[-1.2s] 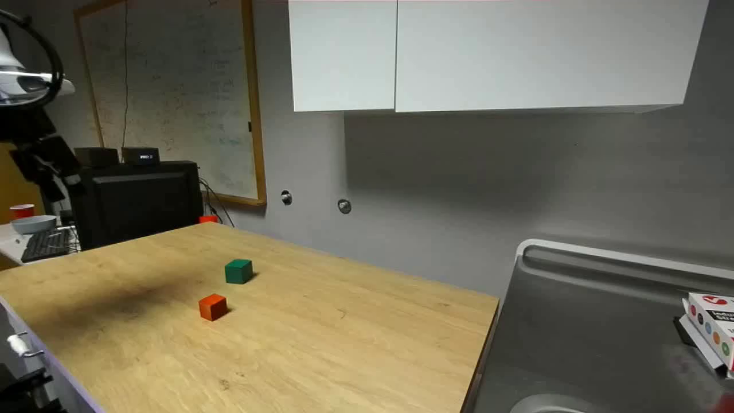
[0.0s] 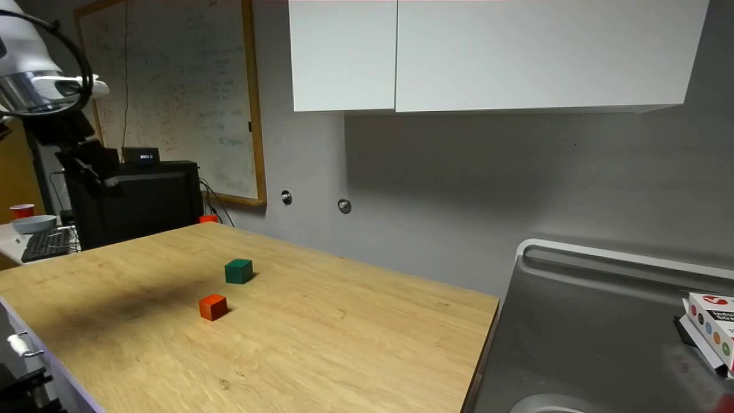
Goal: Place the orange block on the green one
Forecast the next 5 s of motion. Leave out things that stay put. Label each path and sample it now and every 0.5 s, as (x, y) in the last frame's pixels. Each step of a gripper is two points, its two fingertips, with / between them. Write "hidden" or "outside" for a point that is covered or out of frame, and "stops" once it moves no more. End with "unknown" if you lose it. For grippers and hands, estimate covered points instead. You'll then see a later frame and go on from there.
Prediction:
orange block: (213, 307) (213, 307) (213, 307) (213, 307) (213, 307) (213, 307) (213, 307) (213, 307) (213, 304) (217, 283) (223, 249)
gripper: (119, 198)/(101, 199) (168, 238)/(154, 231) (187, 288)/(174, 274) (204, 318)/(189, 303) (244, 309)/(232, 299) (245, 305)/(241, 301) (231, 319)/(219, 306) (222, 314)/(210, 301) (209, 321)/(202, 314) (219, 296)/(211, 291) (226, 255)/(217, 252)

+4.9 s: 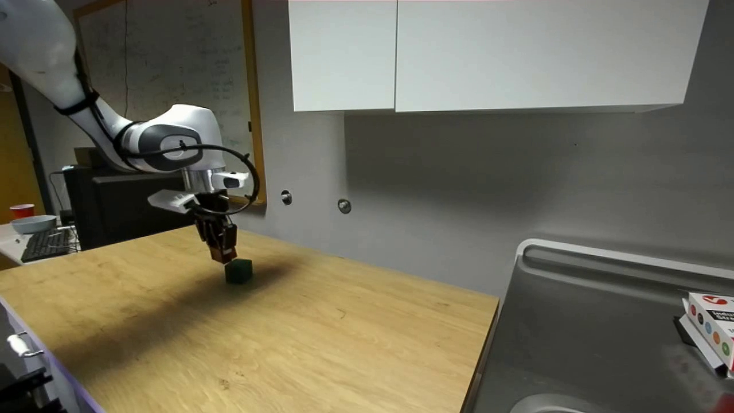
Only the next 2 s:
gripper: (227, 263)/(217, 259) (224, 252)/(214, 249) (232, 259)/(222, 256) (240, 261)/(231, 258) (243, 264)/(227, 260)

